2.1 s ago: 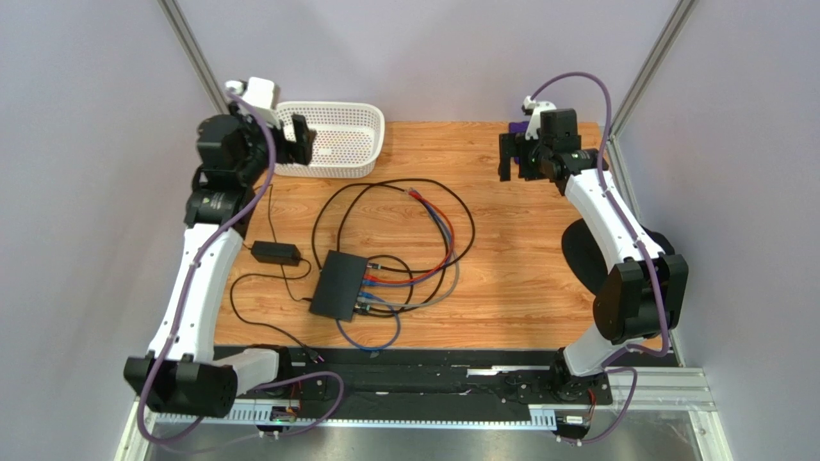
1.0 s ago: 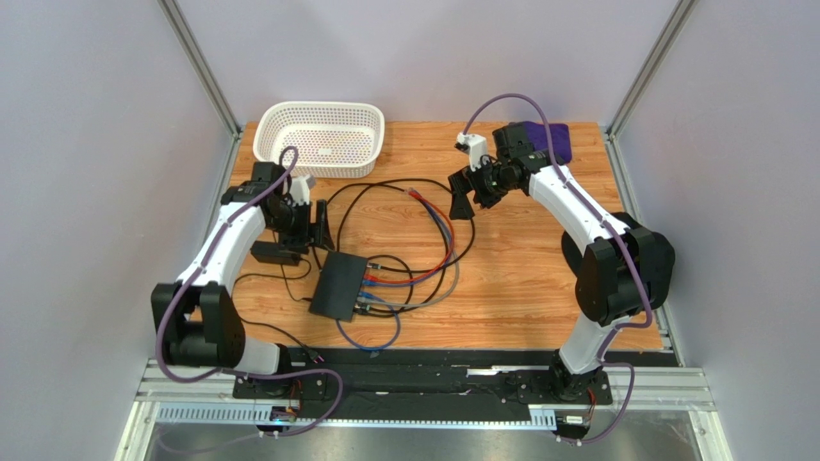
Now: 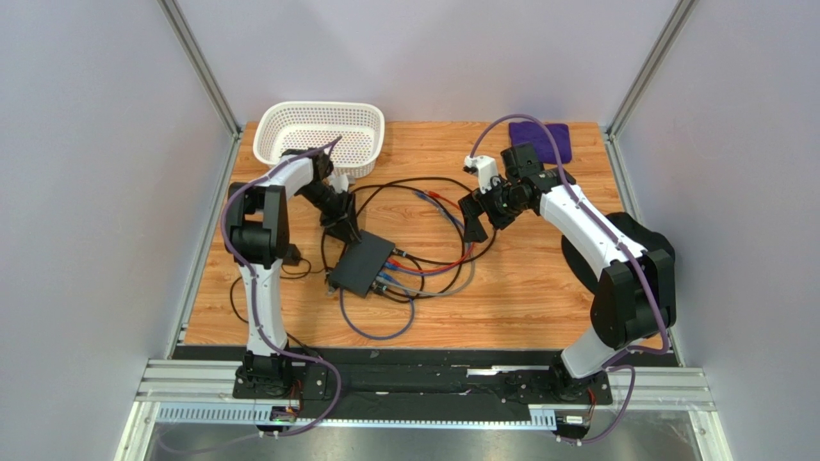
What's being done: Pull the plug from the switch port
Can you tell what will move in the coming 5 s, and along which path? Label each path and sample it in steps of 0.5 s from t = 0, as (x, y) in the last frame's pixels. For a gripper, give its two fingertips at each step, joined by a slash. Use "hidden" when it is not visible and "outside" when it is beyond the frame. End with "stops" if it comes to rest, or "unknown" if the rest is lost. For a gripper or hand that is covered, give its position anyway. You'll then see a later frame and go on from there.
black network switch: (361, 264) (361, 264) (361, 264) (393, 265) stops
black network cable: (410, 223) (410, 223) (410, 223) (429, 219) stops
black network cable: (405, 242) (405, 242) (405, 242) (427, 237) stops
red network cable: (441, 241) (441, 241) (441, 241) (468, 234) stops
short blue network cable: (379, 311) (379, 311) (379, 311) (406, 302) stops
blue network cable: (436, 242) (436, 242) (436, 242) (461, 237) stops
grey network cable: (438, 255) (438, 255) (438, 255) (466, 247) stops
robot's left gripper: (352, 243)/(360, 239) (326, 242)/(344, 235) (331, 271)/(348, 265) (377, 260)/(389, 258) (344, 235)/(360, 232) (340, 238)/(353, 244) (339, 241)/(340, 271) (334, 211)/(336, 243) (349, 238)/(346, 264) (366, 259)/(361, 272) (367, 268)/(362, 276)
robot's right gripper: (465, 240)/(487, 223) (466, 241)/(489, 223) (465, 241)/(488, 224) (465, 241)/(488, 224) (447, 234)/(457, 223) (406, 234)/(406, 234) (401, 253)/(401, 253) (403, 250)/(403, 250) (408, 257)/(408, 257) (412, 262)/(412, 262) (412, 262)/(412, 262)

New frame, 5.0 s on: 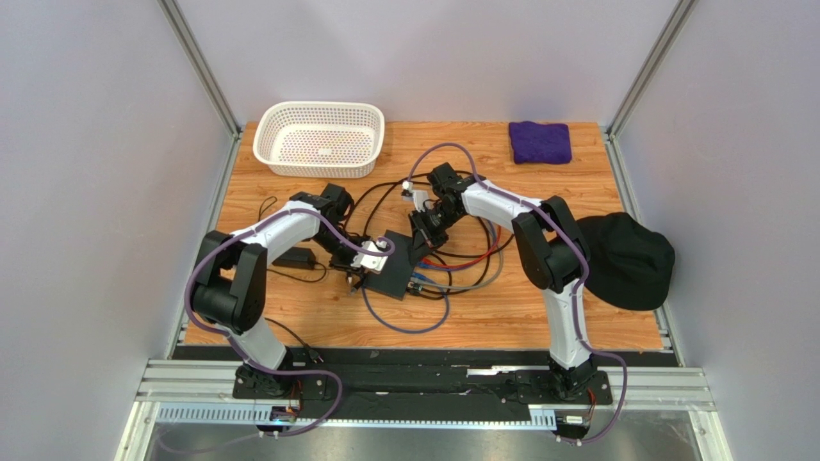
robot's left gripper: (367, 268)/(362, 276) (365, 266)/(360, 275) (363, 265)/(359, 275) (363, 267)/(359, 276) (363, 272)/(361, 275) (367, 274)/(364, 279) (365, 278)/(365, 278) (366, 283)/(366, 283) (367, 285)/(367, 285) stops
robot's right gripper: (412, 262)/(412, 262) (408, 258)/(408, 258) (407, 259)/(407, 259) (405, 259)/(405, 259) (406, 259)/(406, 259) (405, 259)/(405, 259) (405, 259)/(405, 259) (405, 260)/(405, 260) (405, 260)/(405, 260) (401, 273)/(401, 273) (400, 286)/(400, 286)

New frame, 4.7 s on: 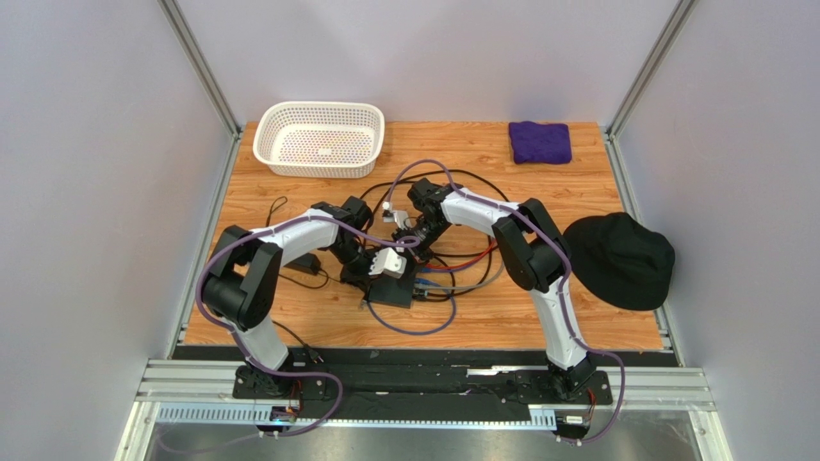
black power adapter: (297, 260) (297, 260) (297, 260) (295, 257) (293, 253) (278, 248) stops
robot's left gripper: (368, 291)/(368, 291) (367, 291)/(367, 291) (365, 291)/(365, 291) (349, 289)/(349, 289) (338, 263)/(338, 263) (277, 238)/(277, 238) (309, 192)/(327, 217) (350, 207)/(369, 210) (374, 231)/(387, 233) (378, 241)/(387, 242) (376, 246)/(385, 248)
robot's right gripper: (400, 284)/(400, 284) (401, 286)/(401, 286) (402, 287)/(402, 287) (403, 289)/(403, 289) (406, 285)/(406, 285) (448, 188)/(456, 186) (449, 210)/(475, 200) (451, 228)/(465, 214) (432, 242)/(439, 232) (431, 252)/(436, 247) (428, 258)/(434, 255)

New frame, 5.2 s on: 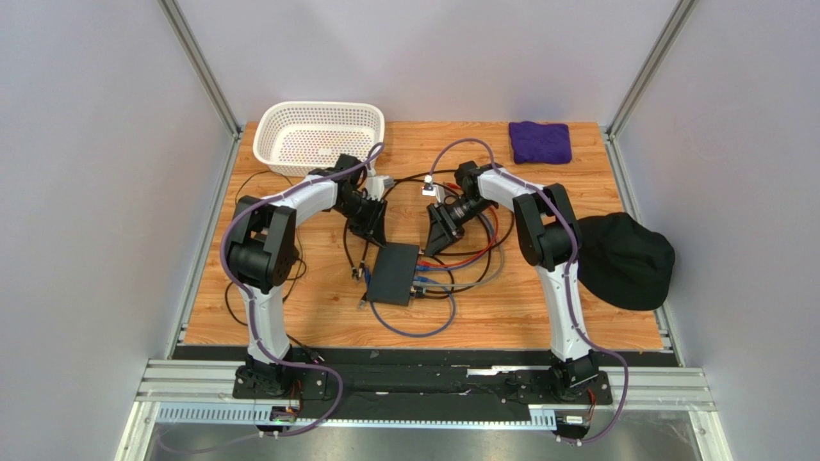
robot's left gripper: (381, 245)/(385, 245) (382, 240)/(382, 240) (395, 254)/(395, 254) stops

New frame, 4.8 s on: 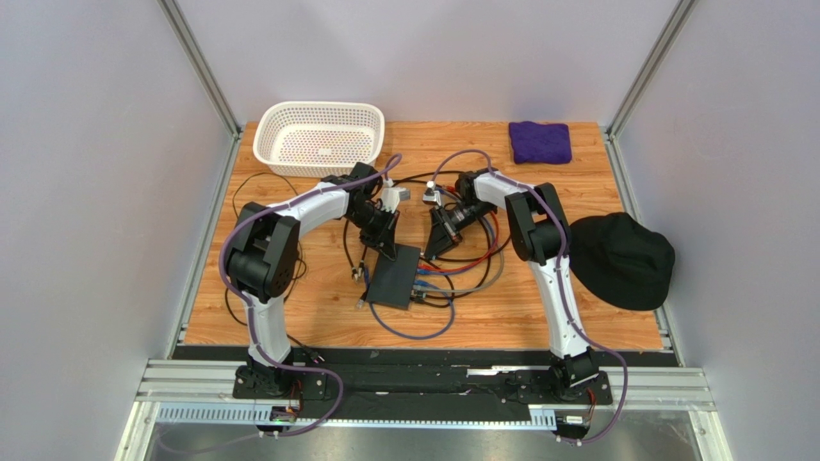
black network cable: (429, 219) (429, 219) (441, 214) stops
robot's left gripper: (394, 259)/(394, 259) (394, 259)/(394, 259) (391, 256)/(391, 256) (385, 252)/(385, 252) (386, 255)/(386, 255) (387, 264)/(391, 267) (389, 269)/(394, 271) stops
robot's right gripper: (426, 258)/(427, 259) (427, 258)/(428, 259) (459, 214)/(460, 213) (493, 181)/(499, 180) (459, 191)/(469, 187) (432, 257)/(436, 257) (428, 263)/(433, 264) (423, 264)/(428, 265) (419, 264)/(423, 266) stops

